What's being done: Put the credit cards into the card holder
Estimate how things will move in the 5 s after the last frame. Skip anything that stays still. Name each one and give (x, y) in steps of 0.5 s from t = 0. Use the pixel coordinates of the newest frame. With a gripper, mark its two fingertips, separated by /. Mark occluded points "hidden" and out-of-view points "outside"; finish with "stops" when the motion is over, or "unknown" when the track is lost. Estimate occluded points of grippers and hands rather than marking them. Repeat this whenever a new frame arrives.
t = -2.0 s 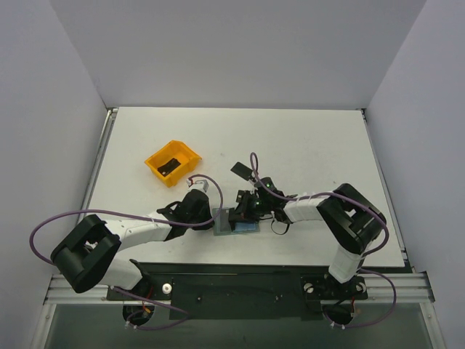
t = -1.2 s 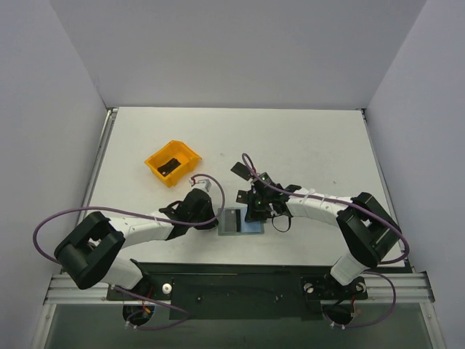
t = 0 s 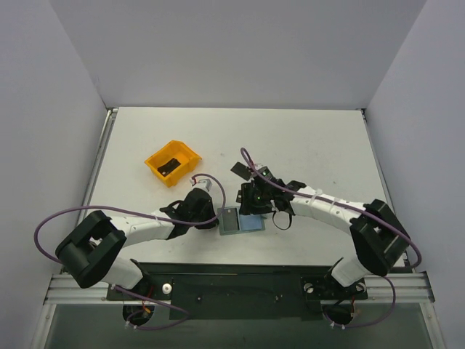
black credit card: (243, 171) (243, 171) (243, 171) (243, 171) (243, 171) (235, 178) (225, 187) (214, 196) (205, 207) (196, 219) (194, 222)
robot's left gripper: (218, 222)/(218, 222) (218, 222)/(218, 222) (215, 224)/(215, 224) (215, 185)/(215, 185) (212, 187)/(213, 187) (208, 193)/(209, 193) (208, 198)/(208, 198) (197, 211)/(198, 211) (184, 211)/(184, 211) (181, 216)/(181, 216) (183, 205)/(183, 205)
robot's right gripper: (241, 212)/(249, 211) (255, 213)/(270, 210) (258, 201)/(272, 201) (254, 184)/(263, 185) (247, 161)/(253, 162) (239, 167)/(242, 168) (224, 180)/(226, 181) (213, 190)/(216, 190) (203, 208)/(205, 208) (199, 222)/(201, 222) (203, 223)/(205, 223)

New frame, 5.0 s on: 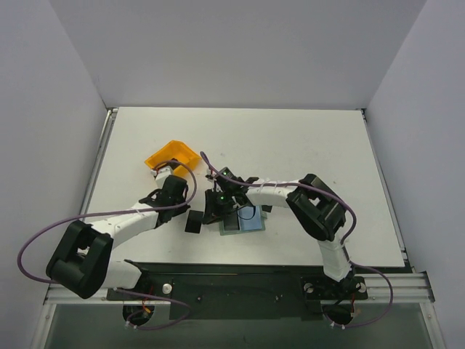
black credit card: (194, 222) (194, 222) (195, 223) (200, 233) (206, 243) (211, 252) (216, 259) stops
robot's left gripper: (183, 206)/(183, 205) (183, 213)/(183, 212) (189, 217)/(189, 217) (192, 228)/(193, 228) (197, 241)/(197, 241) (202, 248)/(202, 248) (205, 258)/(206, 258) (196, 251)/(197, 251) (200, 231)/(201, 231) (202, 239)/(202, 239) (207, 244)/(208, 244)
robot's right gripper: (204, 223)/(206, 222) (203, 222)/(204, 222) (201, 222)/(202, 222) (206, 228)/(207, 228) (210, 240)/(211, 239) (215, 252)/(216, 252) (221, 255)/(223, 254) (231, 253)/(237, 252) (229, 262)/(238, 263) (223, 268)/(232, 270) (220, 269)/(229, 272)

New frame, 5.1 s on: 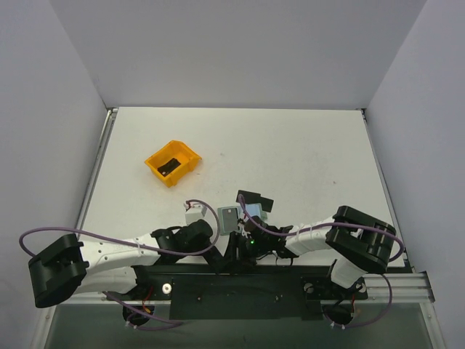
black credit card: (214, 259) (214, 260) (213, 260) (212, 261) (211, 262) (212, 262) (213, 258) (219, 239) (227, 206) (225, 193) (224, 195)
robot's left gripper: (210, 246)/(211, 246) (212, 246)/(212, 246) (211, 246)/(211, 246) (210, 248)/(210, 248) (208, 249)/(209, 249) (208, 250)/(208, 249) (200, 251)/(201, 250) (191, 231)/(204, 227) (195, 212)/(210, 209) (210, 193)/(224, 192) (221, 190)/(223, 190)
robot's right gripper: (221, 268)/(229, 271) (221, 268)/(227, 271) (223, 268)/(224, 269) (223, 266)/(226, 267) (221, 268)/(225, 269) (222, 270)/(222, 270) (223, 265)/(223, 265) (224, 250)/(224, 250) (237, 211)/(237, 211) (235, 204)/(235, 204) (235, 205)/(235, 205)

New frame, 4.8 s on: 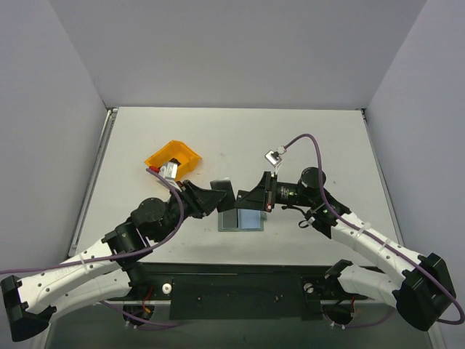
black credit card: (223, 195) (225, 194) (227, 198) (233, 199) (236, 196) (247, 193) (259, 203) (259, 211) (256, 214) (251, 214) (247, 214)
robot's left gripper: (219, 191)/(225, 191) (223, 191)/(223, 191) (226, 194)/(226, 194) (231, 196)/(231, 196) (232, 193)/(232, 193) (216, 189)/(226, 187) (225, 200)/(225, 200) (225, 211)/(225, 211) (224, 216)/(224, 216) (223, 216)/(223, 216) (233, 201)/(233, 201)
robot's right gripper: (235, 205)/(235, 205) (236, 205)/(237, 205) (236, 202)/(238, 202) (237, 199)/(238, 198) (238, 196)/(238, 196) (253, 190)/(253, 190) (260, 202)/(260, 202) (260, 208)/(260, 208) (258, 213)/(258, 213) (252, 212)/(252, 212) (249, 212)/(249, 212)

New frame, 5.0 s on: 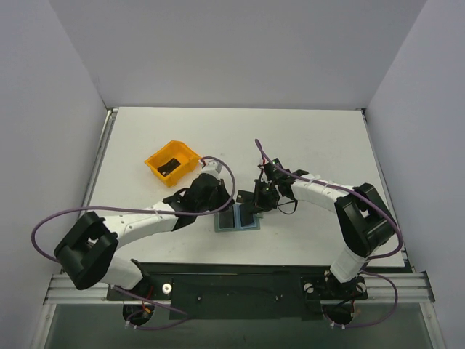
black credit card: (247, 214) (247, 214) (248, 214) (252, 213) (255, 212) (256, 213) (257, 213) (257, 209) (257, 210) (255, 212) (255, 213)
robot's left gripper: (233, 201)/(233, 201) (240, 215)/(240, 215) stops
robot's right gripper: (249, 212)/(249, 212) (249, 212)/(249, 212) (249, 213)/(249, 213) (251, 211)/(251, 211) (258, 211)/(258, 211) (259, 211)/(259, 211) (257, 212)/(257, 212) (259, 207)/(259, 207) (259, 209)/(259, 209) stops

